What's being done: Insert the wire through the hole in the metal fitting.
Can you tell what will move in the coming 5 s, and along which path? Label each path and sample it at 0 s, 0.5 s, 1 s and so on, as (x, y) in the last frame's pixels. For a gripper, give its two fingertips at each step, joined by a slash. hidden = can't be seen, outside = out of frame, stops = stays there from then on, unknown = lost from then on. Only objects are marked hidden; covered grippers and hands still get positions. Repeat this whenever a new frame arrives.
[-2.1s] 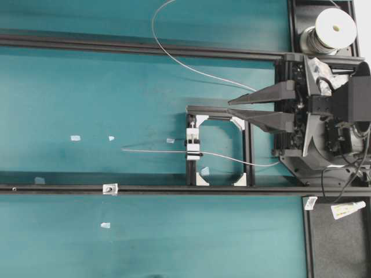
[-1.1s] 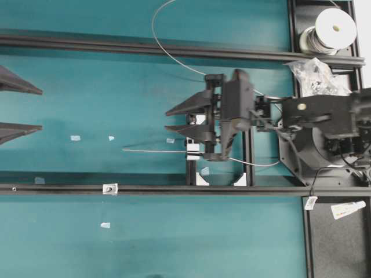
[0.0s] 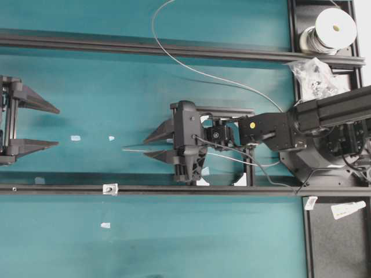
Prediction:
robot's left gripper: (60, 111)/(58, 146) (58, 112)/(57, 146) (58, 112)/(57, 146) (58, 112)/(57, 146) (58, 112)/(57, 147) (58, 111)/(57, 146) (58, 129)/(53, 165) (63, 150)/(56, 185) (69, 156)/(61, 190) (73, 158)/(66, 193) (73, 159)/(65, 194)
robot's right gripper: (147, 158)/(148, 140) (139, 160)/(140, 142) (139, 159)/(140, 142) (141, 150)/(141, 149) (145, 146)/(145, 146) (158, 136)/(158, 135) (175, 149)/(175, 149) (170, 171)/(170, 170) (154, 180)/(154, 180) (151, 184)/(151, 183) (151, 186)/(151, 186)

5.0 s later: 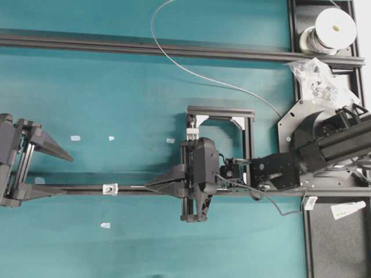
robot's left gripper: (73, 159)/(65, 194) (73, 159)/(65, 194) (74, 159)/(66, 194) (75, 160)/(67, 194) (75, 160)/(67, 194) (75, 160)/(67, 194) (80, 161)/(72, 196) (96, 164)/(89, 198) (109, 168)/(103, 202) (106, 178)/(104, 192) (107, 181)/(105, 194)
robot's right gripper: (151, 187)/(151, 186) (148, 187)/(148, 187) (143, 188)/(143, 187) (139, 189)/(139, 189) (137, 190)/(137, 190) (131, 189)/(131, 189) (124, 189)/(125, 188) stops

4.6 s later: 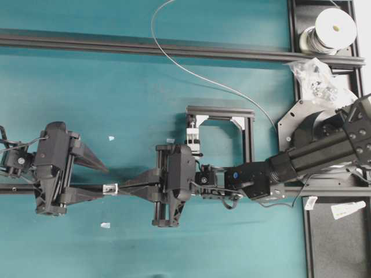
thin grey wire: (219, 85) (219, 85) (219, 85) (218, 85) (218, 85) (217, 84) (214, 83) (211, 82) (209, 81) stops
robot's left gripper: (106, 178)/(105, 192) (107, 182)/(106, 194) (106, 187)/(106, 188) (106, 187)/(106, 187) (106, 187)/(106, 187) (106, 187)/(106, 187) (93, 190)/(93, 190) (69, 193)/(69, 193) (42, 193)/(42, 193) (35, 194)/(35, 194) (38, 180)/(31, 207)
robot's right gripper: (124, 188)/(124, 188) (124, 188)/(124, 188) (124, 188)/(124, 188) (123, 189)/(123, 188) (123, 189)/(123, 188) (119, 206)/(124, 169) (124, 204)/(129, 167) stops

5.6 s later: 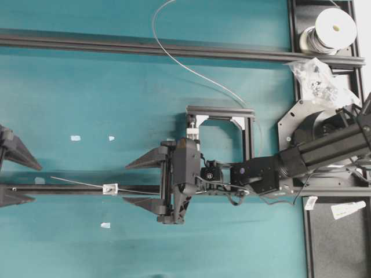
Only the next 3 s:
robot's left gripper: (41, 171)/(34, 201) (46, 161)/(41, 190) (53, 160)/(44, 191) stops
robot's right gripper: (126, 204)/(130, 167) (135, 201)/(137, 162) (137, 198)/(140, 158) (137, 196)/(140, 156) (137, 196)/(140, 156) (137, 196)/(140, 157) (138, 184)/(139, 168)

